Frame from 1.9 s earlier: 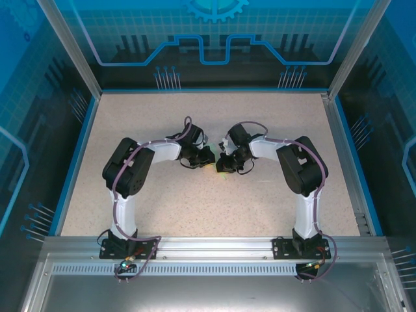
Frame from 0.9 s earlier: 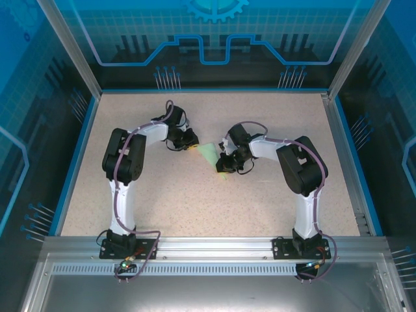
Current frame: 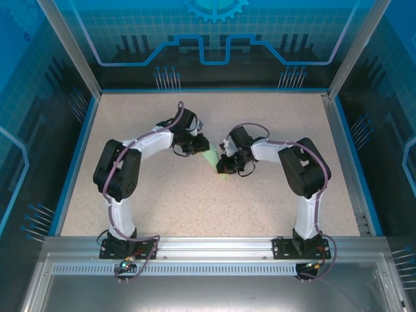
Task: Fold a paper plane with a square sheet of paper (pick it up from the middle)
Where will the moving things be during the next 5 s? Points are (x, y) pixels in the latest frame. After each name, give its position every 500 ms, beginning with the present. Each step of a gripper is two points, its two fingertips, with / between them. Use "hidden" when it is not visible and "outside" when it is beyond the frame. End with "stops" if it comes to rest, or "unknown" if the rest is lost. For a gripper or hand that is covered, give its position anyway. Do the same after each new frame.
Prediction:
robot's left gripper: (205, 150)/(208, 149) (212, 158)/(214, 158) (210, 161)/(212, 161) (211, 161)/(212, 160) (211, 161)/(212, 160) (211, 161)/(212, 160) (210, 161)/(212, 160) (210, 161)/(212, 161) (211, 161)/(212, 161) (210, 159)/(213, 159) (205, 147)/(216, 146)
robot's right gripper: (219, 175)/(219, 175) (219, 177)/(220, 177) (219, 176)/(219, 176) (215, 176)/(215, 176) (215, 171)/(216, 171) (214, 168)/(215, 168) (215, 170)/(215, 170) (220, 178)/(221, 178) (224, 182)/(224, 182) (231, 180)/(238, 180) (246, 165)/(260, 167)

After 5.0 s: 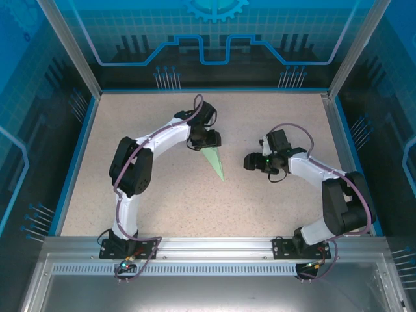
green paper plane: (212, 156) (212, 156) (212, 157) (212, 155) (220, 147) (228, 157) (222, 169) (220, 171) stops
robot's left gripper: (206, 147)/(217, 145) (205, 153)/(218, 154) (204, 157)/(213, 157) (209, 155)/(209, 155) (211, 143)/(211, 143) (218, 153)/(218, 153) (215, 162)/(215, 162) (214, 165)/(214, 165) stops
robot's right gripper: (246, 165)/(260, 167) (248, 167)/(263, 170) (248, 167)/(263, 171) (248, 168)/(263, 172) (248, 168)/(263, 171) (243, 163)/(257, 166) (222, 166)/(232, 167) (216, 166)/(227, 167) (218, 168)/(231, 171) (213, 173)/(226, 176) (214, 177)/(225, 180)

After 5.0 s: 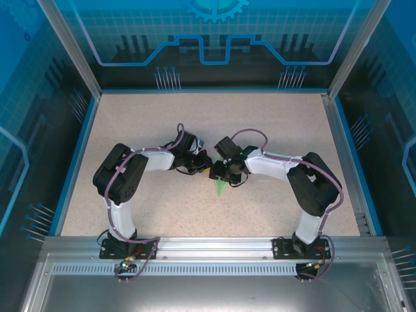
green paper plane: (220, 173) (221, 173) (221, 172) (221, 170) (222, 169) (221, 169) (219, 163) (218, 156) stops
robot's left gripper: (212, 167)/(212, 167) (212, 167)/(212, 167) (211, 168)/(212, 167) (198, 165)/(205, 161) (180, 167)/(194, 159) (178, 168)/(193, 159) (167, 163)/(185, 152) (162, 164)/(180, 153) (162, 165)/(180, 153) (150, 156)/(169, 145) (120, 154)/(141, 143)
robot's right gripper: (214, 177)/(225, 180) (216, 177)/(226, 179) (219, 177)/(225, 178) (223, 175)/(225, 175) (222, 174)/(225, 174) (222, 174)/(224, 175) (219, 164)/(220, 164) (217, 162)/(220, 162) (216, 162)/(221, 161) (224, 134)/(244, 135) (283, 139)/(308, 144)

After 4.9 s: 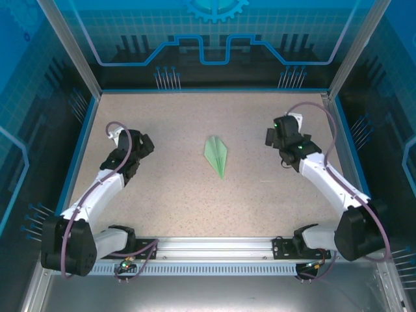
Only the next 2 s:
robot's left gripper: (123, 152)/(143, 140) (120, 159)/(142, 153) (130, 148)/(151, 145) (133, 147)/(154, 145) (134, 146)/(156, 145)
robot's right gripper: (275, 134)/(300, 138) (285, 151)/(309, 154) (277, 146)/(299, 146) (273, 146)/(295, 145) (273, 146)/(295, 145)

